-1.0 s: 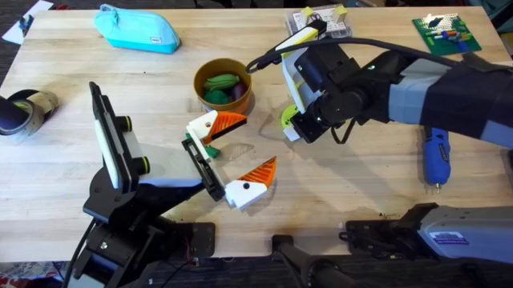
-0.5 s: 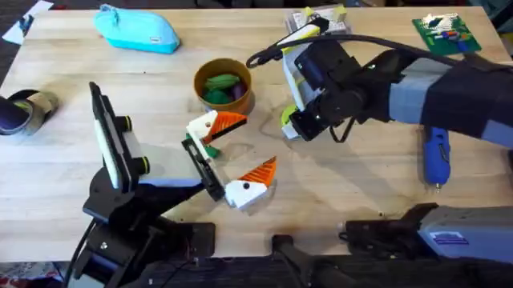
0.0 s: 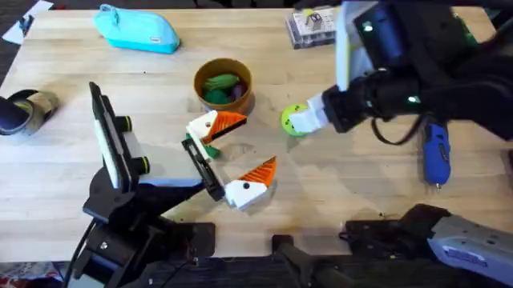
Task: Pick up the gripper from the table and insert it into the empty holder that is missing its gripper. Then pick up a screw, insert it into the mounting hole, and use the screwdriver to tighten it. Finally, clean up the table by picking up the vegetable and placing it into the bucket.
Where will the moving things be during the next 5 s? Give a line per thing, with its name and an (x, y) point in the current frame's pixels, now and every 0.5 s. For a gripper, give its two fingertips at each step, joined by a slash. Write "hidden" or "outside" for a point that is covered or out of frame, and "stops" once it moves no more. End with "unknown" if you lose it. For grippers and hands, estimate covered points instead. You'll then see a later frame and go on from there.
robot's right gripper: (298, 116)/(332, 97) (304, 125)/(340, 107) (297, 130)/(311, 122) (298, 134)/(303, 130) (300, 130)/(300, 130) (292, 96)/(292, 96) (237, 106)/(237, 106) (225, 117)/(225, 117) (219, 126)/(219, 126) (216, 123)/(216, 123) (216, 124)/(216, 124)

